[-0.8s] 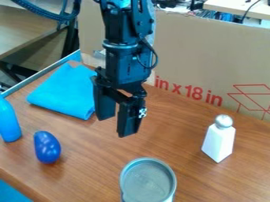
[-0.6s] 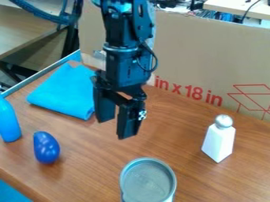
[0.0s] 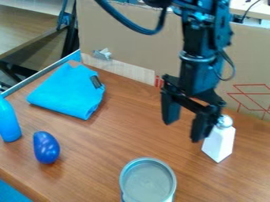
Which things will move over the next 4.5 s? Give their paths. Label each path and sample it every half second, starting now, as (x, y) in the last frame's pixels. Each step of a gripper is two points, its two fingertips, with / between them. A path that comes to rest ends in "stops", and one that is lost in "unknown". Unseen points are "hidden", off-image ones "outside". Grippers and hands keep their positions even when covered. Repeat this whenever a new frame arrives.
white salt shaker: (219, 139) (219, 139) (219, 139) (221, 141) (190, 132) (143, 126) (115, 139) (105, 144) stops
robot gripper: (172, 121)/(198, 140) (194, 123)/(223, 142) (203, 125)/(233, 144) (210, 130)/(235, 145) (177, 123)/(199, 135) (129, 117)/(149, 127) (103, 130)/(122, 141) (92, 135)/(111, 145) (85, 135)/(111, 148) (71, 113)/(100, 130)

